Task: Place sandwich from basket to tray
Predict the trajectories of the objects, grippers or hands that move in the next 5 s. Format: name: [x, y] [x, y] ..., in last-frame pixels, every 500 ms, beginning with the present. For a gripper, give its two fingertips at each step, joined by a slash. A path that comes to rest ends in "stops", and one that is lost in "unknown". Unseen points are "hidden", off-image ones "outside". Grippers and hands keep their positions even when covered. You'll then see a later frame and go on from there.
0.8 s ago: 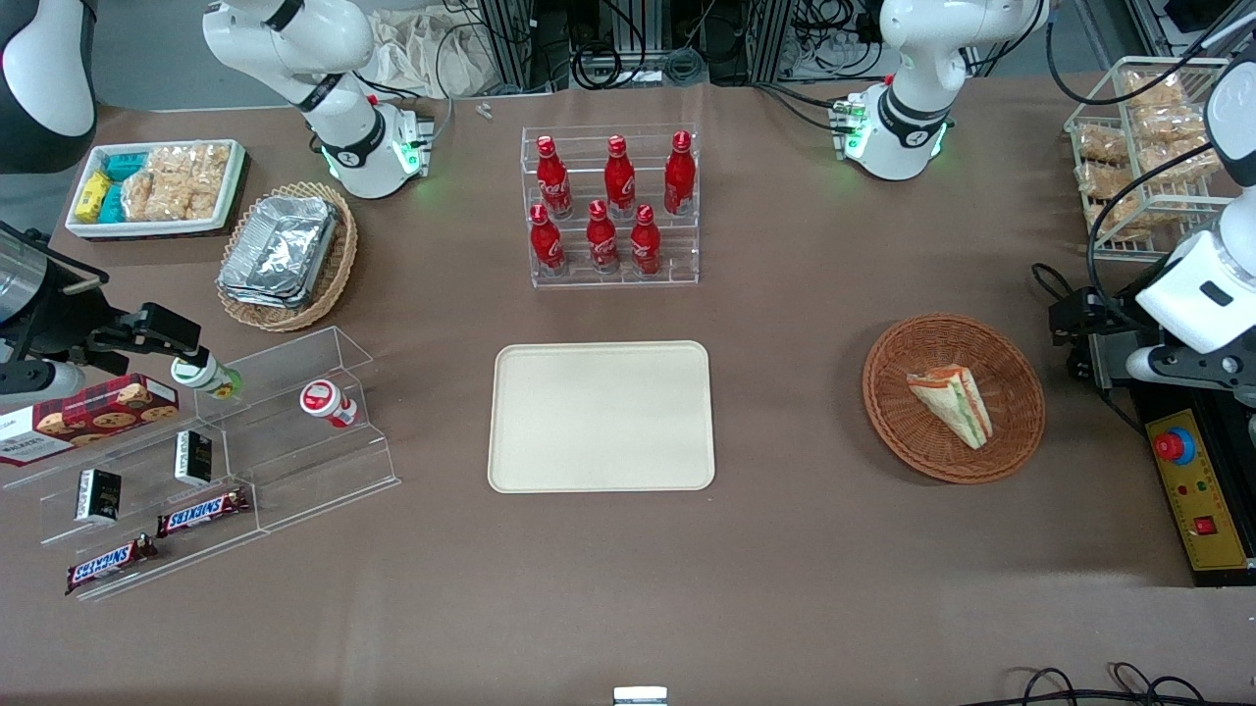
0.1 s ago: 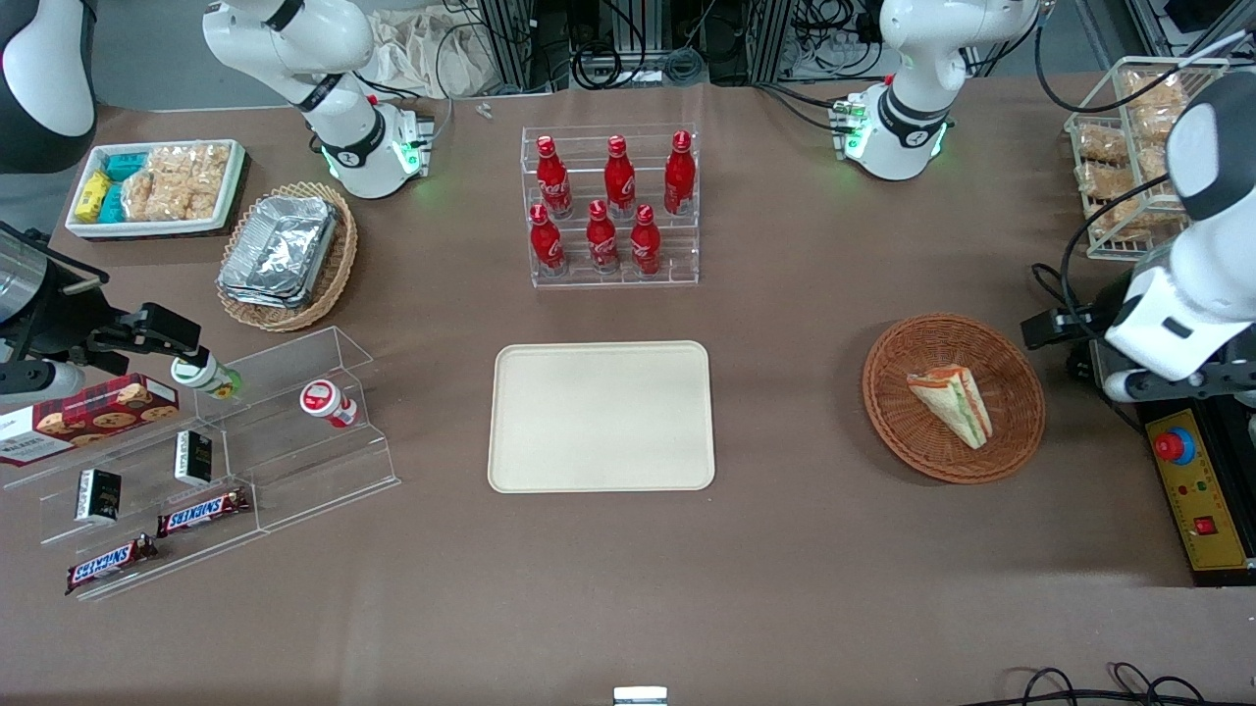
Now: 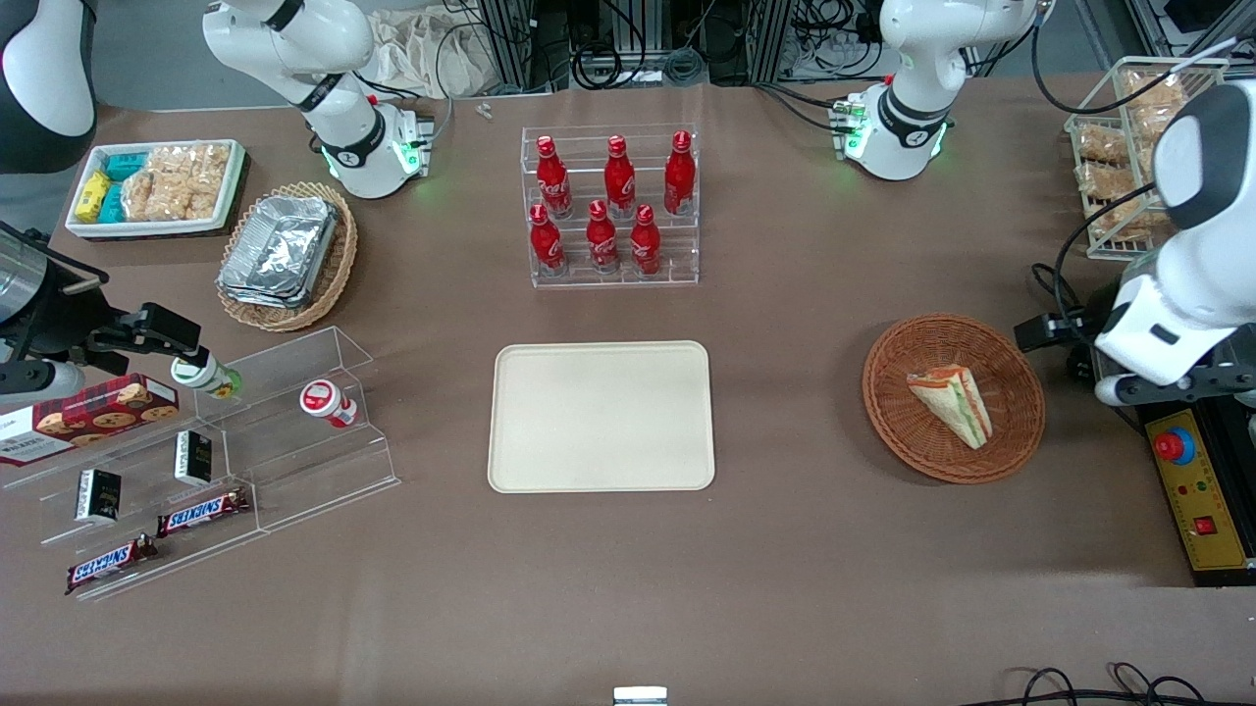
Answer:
gripper: [1023, 348]/[1095, 339] [985, 370]/[1042, 347] [956, 373]/[1002, 343] [944, 380]/[988, 351] [949, 387]/[990, 358] [966, 372]/[1015, 342] [1009, 311]/[1078, 302] [1022, 318]/[1096, 314] [969, 395]/[1018, 363] [938, 398]/[974, 362] [936, 401]/[972, 366]

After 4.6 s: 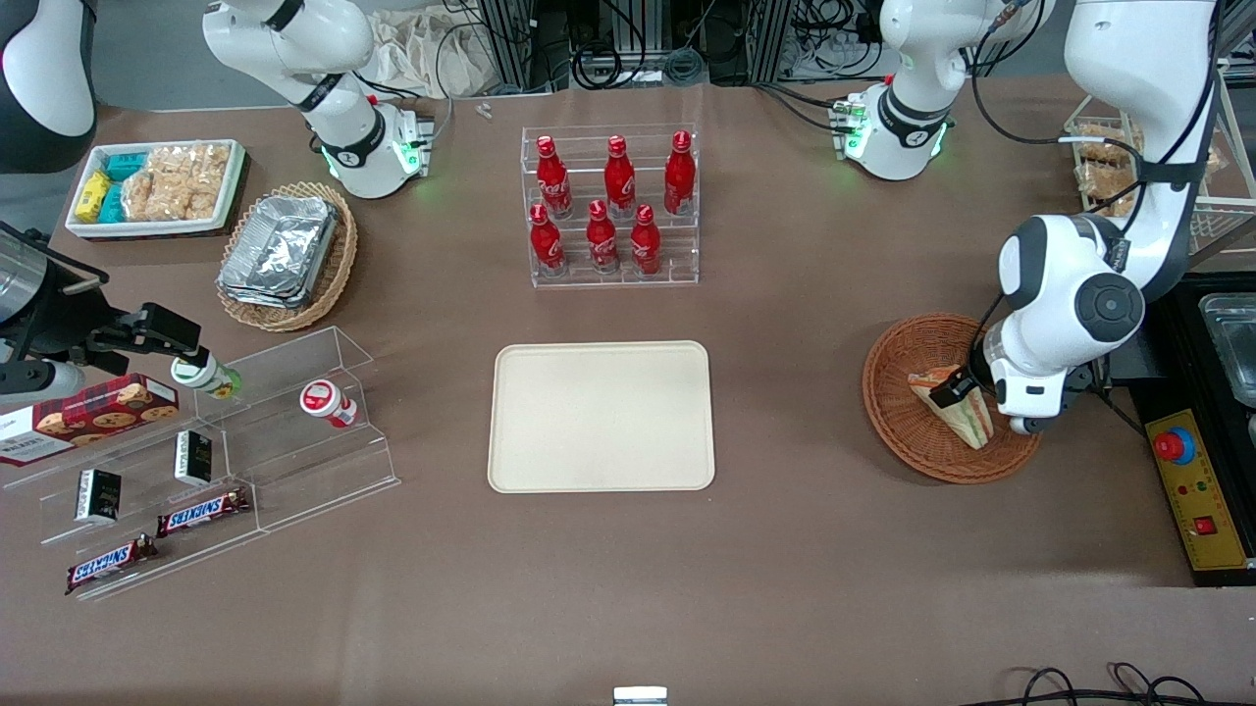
triangular sandwich: [954, 402] [957, 405] [960, 408] [971, 385] [920, 345] [803, 339] hidden hidden hidden [679, 412] [679, 412]
gripper: [939, 397]/[975, 362] [941, 403]/[975, 368] [957, 404]/[970, 387] [968, 387]/[976, 378] [949, 339]/[959, 330] [758, 338]/[770, 334] [688, 377]/[699, 375] [684, 387]/[694, 386] [670, 400]/[689, 399] [661, 424]/[717, 418] [797, 413]/[863, 397]

